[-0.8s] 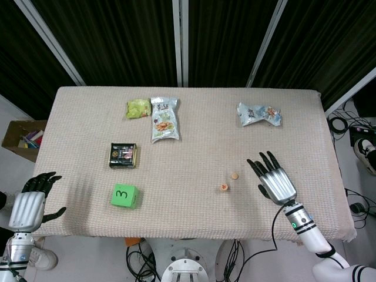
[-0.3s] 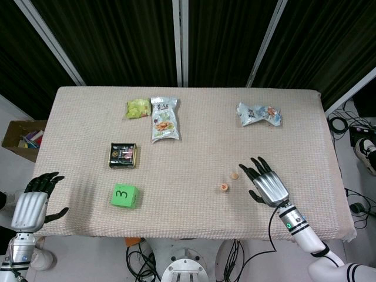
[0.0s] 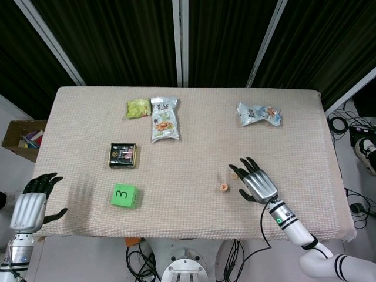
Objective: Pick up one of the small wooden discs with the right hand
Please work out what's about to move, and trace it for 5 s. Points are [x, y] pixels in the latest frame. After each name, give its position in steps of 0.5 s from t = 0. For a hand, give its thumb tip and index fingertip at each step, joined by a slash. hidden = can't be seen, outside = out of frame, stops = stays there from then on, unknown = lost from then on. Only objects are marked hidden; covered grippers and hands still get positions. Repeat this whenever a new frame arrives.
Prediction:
small wooden disc: [234, 176] [234, 176] [234, 173] [233, 172] [232, 169] [231, 168] [231, 168] [229, 170] [227, 178] [226, 186] [224, 186]
left robot hand: [66, 209]/[62, 178] [65, 210]/[60, 179] [64, 210]/[59, 179] [62, 211]/[57, 180] [61, 212]/[56, 181] stops
right robot hand: [240, 190]/[229, 165] [236, 189]/[225, 164] [234, 185]/[224, 161] [233, 175]/[224, 151] [233, 173]/[224, 155] [232, 172]/[226, 161] [232, 172]/[228, 164] [230, 174]/[226, 166] [229, 182]/[224, 174] [229, 190]/[223, 183] [227, 190]/[222, 183]

